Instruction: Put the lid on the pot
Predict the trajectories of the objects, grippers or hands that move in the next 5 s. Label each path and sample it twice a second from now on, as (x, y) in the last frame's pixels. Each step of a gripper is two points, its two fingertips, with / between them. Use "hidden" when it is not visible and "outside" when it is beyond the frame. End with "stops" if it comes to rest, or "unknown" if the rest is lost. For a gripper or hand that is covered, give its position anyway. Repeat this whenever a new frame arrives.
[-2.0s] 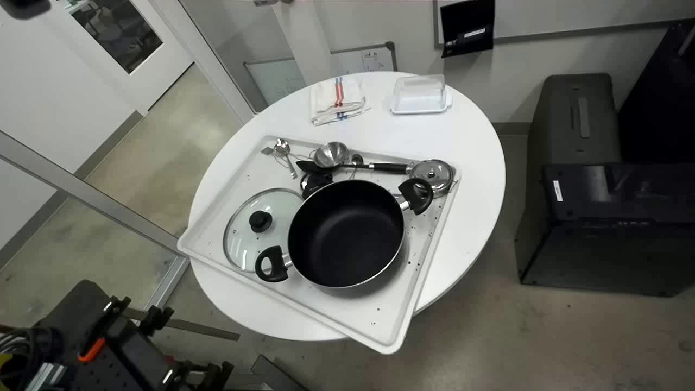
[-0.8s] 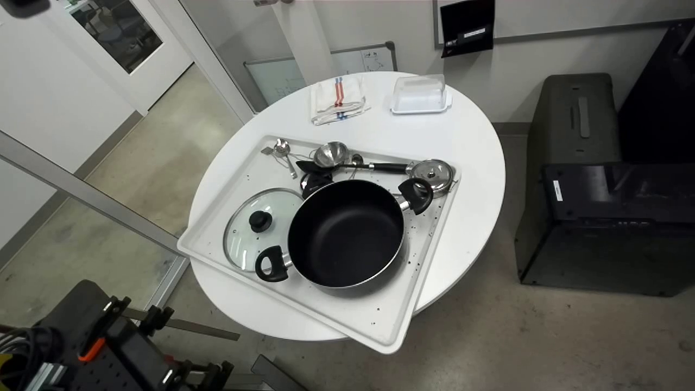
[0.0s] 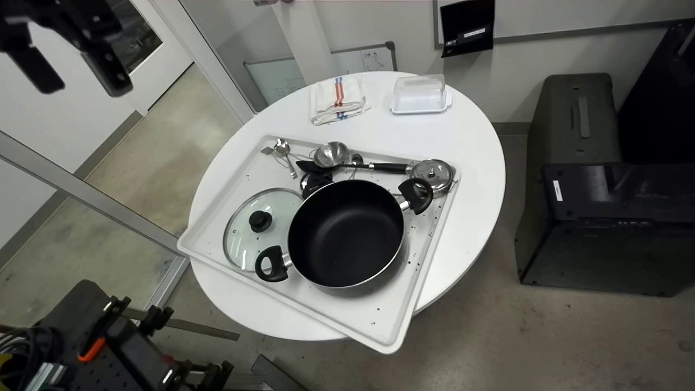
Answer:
glass lid with black knob: (267, 230) (267, 230) (267, 230) (267, 230) (267, 230) (267, 230) (267, 230) (268, 230) (268, 227) (258, 219) (249, 212)
gripper: (123, 93)/(61, 92) (195, 139)/(143, 146) (228, 169)/(185, 178) (241, 194)/(203, 205) (257, 207)/(223, 220) (268, 216)/(237, 229) (272, 216)/(243, 230) (272, 215)/(248, 227) (269, 212)/(254, 220) (264, 210)/(249, 218) (250, 197)/(234, 205)

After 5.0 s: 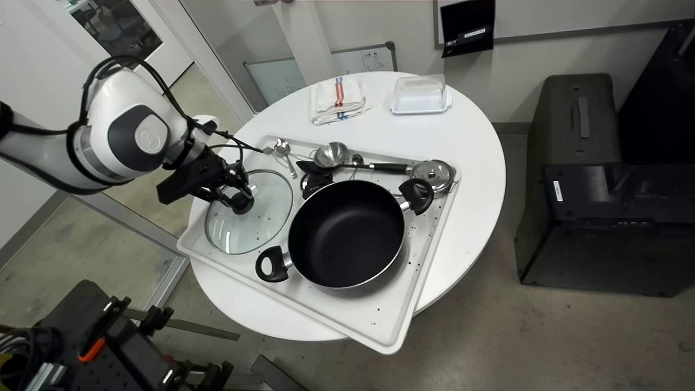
glass lid with black knob: (249, 212) (263, 200) (278, 189) (293, 179) (317, 190) (330, 203) (339, 213) (343, 222) (342, 227) stops
gripper: (250, 197)/(234, 205) (245, 178)/(228, 185) (261, 162)/(243, 166) (294, 163)/(275, 165) (320, 175)/(301, 175) (333, 189)/(313, 187) (343, 196)/(322, 195) (349, 207)/(328, 206) (347, 212)/(325, 211) stops

